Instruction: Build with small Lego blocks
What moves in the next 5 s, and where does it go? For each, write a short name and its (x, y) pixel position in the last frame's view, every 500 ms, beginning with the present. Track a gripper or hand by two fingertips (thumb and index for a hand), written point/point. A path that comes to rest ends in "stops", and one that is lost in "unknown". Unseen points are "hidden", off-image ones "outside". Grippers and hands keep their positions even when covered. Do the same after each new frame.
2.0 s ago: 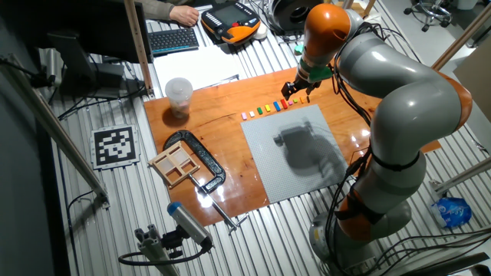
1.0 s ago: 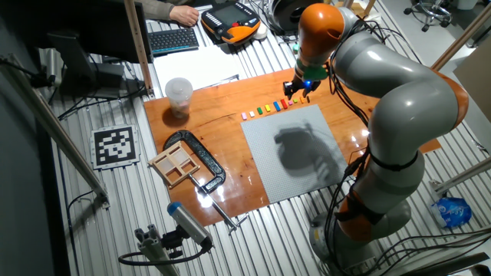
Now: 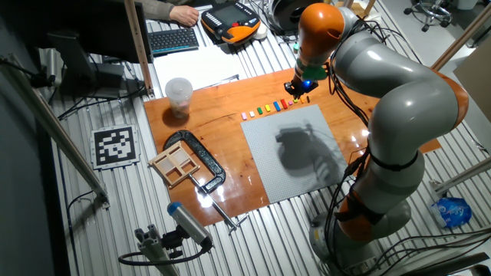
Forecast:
human hand: (196, 12)/(197, 18) (196, 12)/(197, 18) (196, 12)/(197, 18) (196, 12)/(197, 18) (193, 11)/(193, 17) (176, 8)/(173, 15) (166, 10)/(164, 16) stops

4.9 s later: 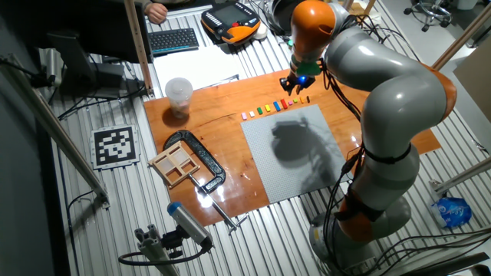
gripper: (289, 95)/(296, 94) (289, 93)/(298, 91) (290, 89)/(300, 88) (290, 87)/(301, 85) (293, 87)/(303, 85) (293, 86)/(304, 85) (293, 86)/(304, 85) (293, 86)/(304, 85) (297, 86)/(307, 85) (302, 89)/(312, 87) (303, 93)/(313, 91)

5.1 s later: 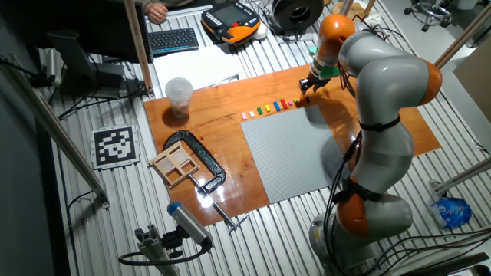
gripper: (303, 94)/(312, 92) (305, 96)/(311, 95) (303, 98)/(312, 96) (305, 99)/(312, 98) (305, 100)/(310, 99) stops

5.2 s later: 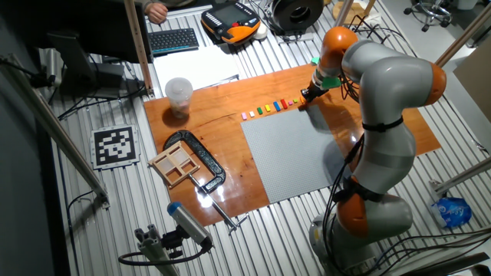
small dark brown Lego brick: (308, 100) (308, 103) (308, 107) (308, 108) (308, 109) (308, 109) (308, 109) (308, 110) (308, 112) stops
human hand: (166, 10)/(165, 16) (167, 9)/(166, 15) (190, 1)/(193, 3) (209, 0)/(213, 2) stops
gripper: (307, 102)/(308, 101) (306, 105)/(308, 105) (306, 108)/(308, 108) (306, 109)/(308, 109) (306, 110)/(308, 110) (307, 110)/(308, 109) (307, 110)/(308, 110) (307, 110)/(308, 110) (308, 113)/(309, 112) stops

